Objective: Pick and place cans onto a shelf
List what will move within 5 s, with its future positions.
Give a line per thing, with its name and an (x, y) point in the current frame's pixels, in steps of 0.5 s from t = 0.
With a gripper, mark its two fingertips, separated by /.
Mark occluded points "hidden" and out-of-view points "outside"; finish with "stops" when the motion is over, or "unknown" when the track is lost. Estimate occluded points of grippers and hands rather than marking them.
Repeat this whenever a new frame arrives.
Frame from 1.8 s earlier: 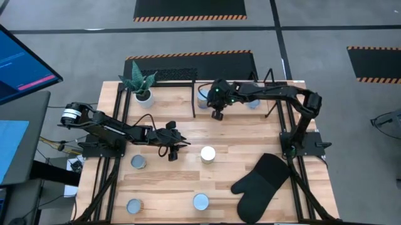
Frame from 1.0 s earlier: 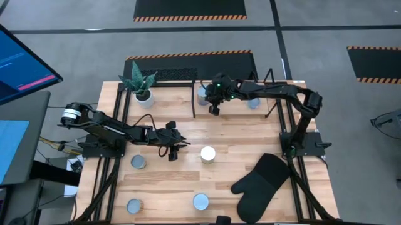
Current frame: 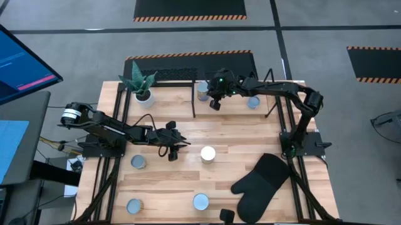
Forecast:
robot's right gripper: (206, 94)/(207, 93) (207, 94)/(207, 93) (208, 99)/(208, 97) (210, 101)/(210, 99) (211, 111)/(211, 109) (217, 101)/(218, 99) (217, 101)/(218, 99) (217, 101)/(218, 99) (212, 99)/(212, 96) (205, 96)/(205, 94) (202, 100)/(202, 98)

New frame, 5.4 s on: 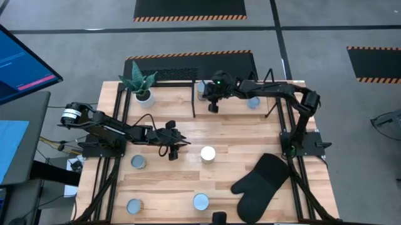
yellow-green can with shiny lid: (208, 154) (208, 154) (208, 154) (208, 154) (208, 154) (208, 154) (208, 154) (206, 155) (207, 150) (208, 126) (210, 105)
robot's right gripper: (202, 97)/(202, 95) (203, 94)/(204, 92) (204, 90)/(204, 88) (208, 104)/(209, 102) (212, 135)/(212, 133) (209, 149)/(207, 143) (206, 151)/(205, 144) (206, 150)/(206, 145) (207, 142)/(207, 142) (207, 118)/(207, 118) (210, 94)/(210, 94)

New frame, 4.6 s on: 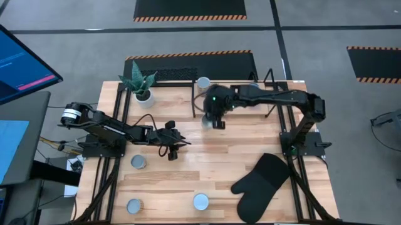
yellow-green can with shiny lid: (208, 121) (210, 101) (205, 103) (206, 102) (206, 103) (205, 104) (204, 104) stops
robot's right gripper: (208, 113)/(208, 112) (210, 93)/(210, 93) (205, 95)/(205, 94) (205, 95)/(205, 93) (206, 94)/(206, 92) (219, 100)/(219, 98) (211, 103)/(212, 102) (208, 101)/(209, 100) (207, 110)/(207, 109) (200, 100)/(201, 99) (201, 99)/(201, 98)

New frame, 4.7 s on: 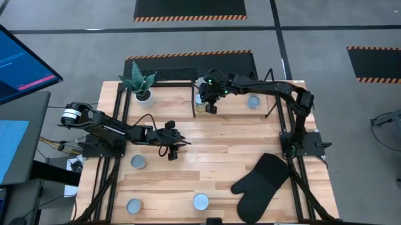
robot's right gripper: (201, 100)/(201, 99) (203, 99)/(203, 98) (205, 99)/(205, 98) (207, 98)/(207, 97) (215, 91)/(215, 90) (217, 97)/(217, 96) (214, 100)/(214, 99) (213, 100)/(214, 99) (212, 100)/(212, 99) (215, 103)/(216, 102) (225, 126)/(225, 125)

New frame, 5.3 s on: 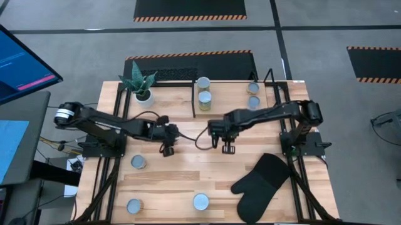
olive-label can with silver lid: (138, 162) (138, 162) (138, 162) (154, 153) (170, 145) (179, 140) stops
short orange can with silver lid: (135, 206) (135, 206) (135, 206) (135, 206) (135, 206) (135, 206) (135, 206) (133, 206) (154, 195) hidden hidden
robot's left gripper: (176, 134)/(177, 140) (136, 148)/(138, 153) (127, 164)/(127, 164) (129, 167)/(129, 167) (162, 154)/(162, 154) (136, 171)/(136, 171) (122, 191)/(122, 191) (120, 201)/(120, 201) (131, 214)/(131, 214) (161, 185)/(161, 185) (174, 190)/(174, 190)
robot's right gripper: (225, 138)/(225, 137) (225, 138)/(225, 137) (225, 138)/(225, 137) (225, 138)/(225, 137) (227, 138)/(227, 137) (227, 137)/(227, 136) (226, 137)/(226, 136) (226, 138)/(226, 137) (226, 138)/(226, 137) (231, 137)/(232, 136) (233, 137)/(233, 136)

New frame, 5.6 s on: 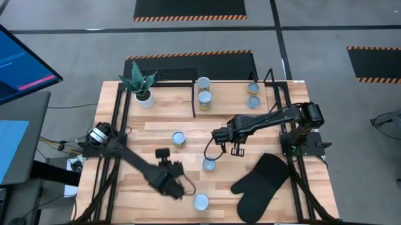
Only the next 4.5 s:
olive-label can with silver lid: (179, 140) (180, 139) (195, 132) stops
short orange can with silver lid: (209, 164) (209, 164) (213, 164) (213, 164) (213, 164) (213, 164) (213, 162) (213, 158) stops
wide can with pale silver lid: (200, 201) (200, 201) (200, 201) (200, 201) (200, 201) (200, 201) (206, 193) (218, 174) (226, 162) (226, 162)
robot's left gripper: (170, 164)/(170, 164) (167, 144)/(167, 144) (186, 139)/(186, 139) (167, 156)/(167, 156) (185, 200)/(185, 200) (187, 215)/(187, 215) (197, 214)/(197, 214) (211, 181)/(211, 181) (214, 154)/(214, 154) (206, 170)/(206, 170)
robot's right gripper: (240, 137)/(240, 136) (241, 139)/(241, 138) (238, 137)/(238, 136) (233, 135)/(234, 134) (247, 129)/(247, 128) (254, 121)/(254, 120) stops

